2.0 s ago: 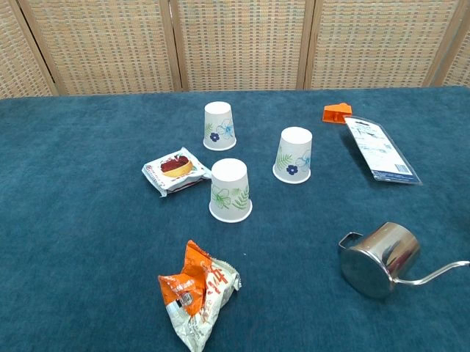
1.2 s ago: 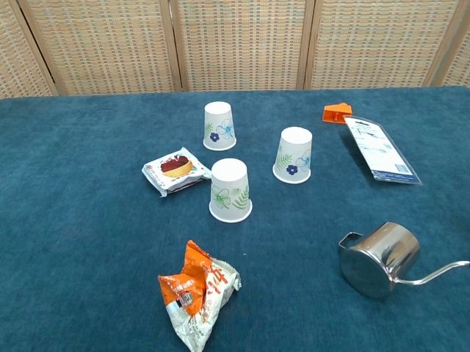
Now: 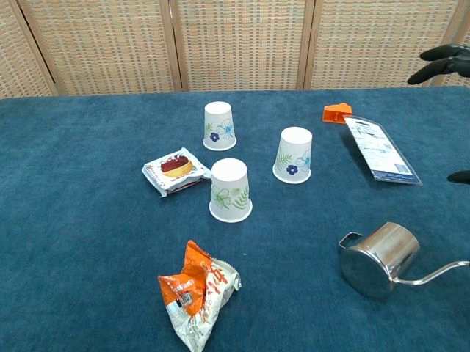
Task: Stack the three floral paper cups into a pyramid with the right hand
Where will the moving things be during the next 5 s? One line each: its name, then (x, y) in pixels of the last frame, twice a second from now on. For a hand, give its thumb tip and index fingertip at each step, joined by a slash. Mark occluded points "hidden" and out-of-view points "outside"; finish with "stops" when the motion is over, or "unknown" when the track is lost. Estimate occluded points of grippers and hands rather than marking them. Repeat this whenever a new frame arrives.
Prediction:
paper cup with green flowers: (230, 191) (230, 191) (230, 191) (230, 191) (230, 191) (230, 191) (232, 193) (225, 188) (225, 163) (234, 152) (247, 152)
five-fingered robot hand: (449, 178)/(409, 82) (327, 169)/(283, 84) (246, 197)/(206, 124) (236, 200)/(201, 134) (237, 201)/(207, 150) (236, 204)/(214, 166) (234, 203)/(218, 171) (230, 198)/(212, 166) (228, 173)/(212, 142) (236, 161)/(222, 131) (249, 161)/(235, 132)

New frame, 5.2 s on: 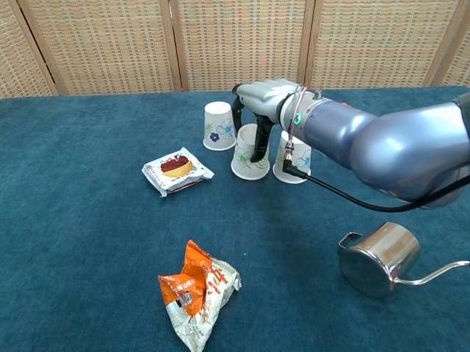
paper cup with green flowers: (250, 153) (257, 155) stops
five-fingered robot hand: (253, 161)/(239, 133) (261, 162)/(247, 135) (263, 165)/(246, 131) (254, 157)/(226, 110) (231, 136)/(204, 87) (211, 129)/(187, 83) (206, 129)/(184, 86) (222, 132)/(201, 92) (232, 137)/(210, 99) (233, 139)/(213, 104) (231, 136)/(216, 108)

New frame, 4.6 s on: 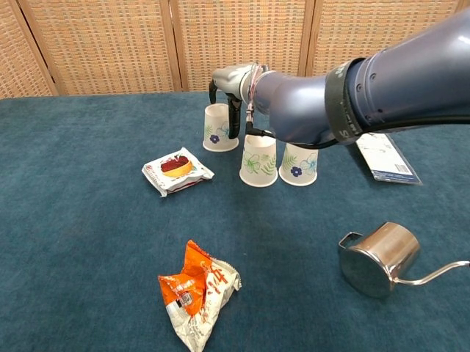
paper cup with blue flowers: (220, 128) (222, 130) (221, 121) (221, 92) (248, 68) (286, 72) (299, 102) (294, 107) (291, 113) (291, 116) (292, 117)
five-fingered robot hand: (232, 138)/(214, 105) (230, 135)/(217, 109) (228, 126)/(216, 99) (229, 97)/(216, 69) (260, 73)/(243, 39) (300, 77)/(282, 41) (313, 107)/(296, 73) (308, 110)/(292, 78) (303, 115)/(287, 84) (302, 117)/(281, 84) (307, 105)/(281, 68)

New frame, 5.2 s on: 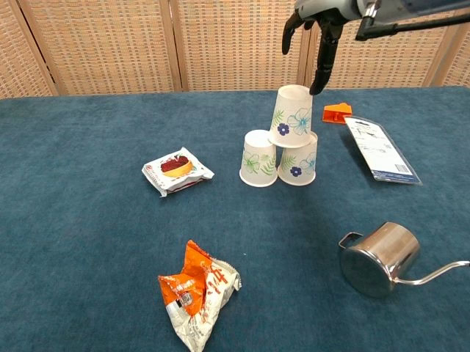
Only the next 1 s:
five-fingered robot hand: (312, 93)/(285, 53) (397, 73)/(382, 0) (463, 67)/(466, 0)

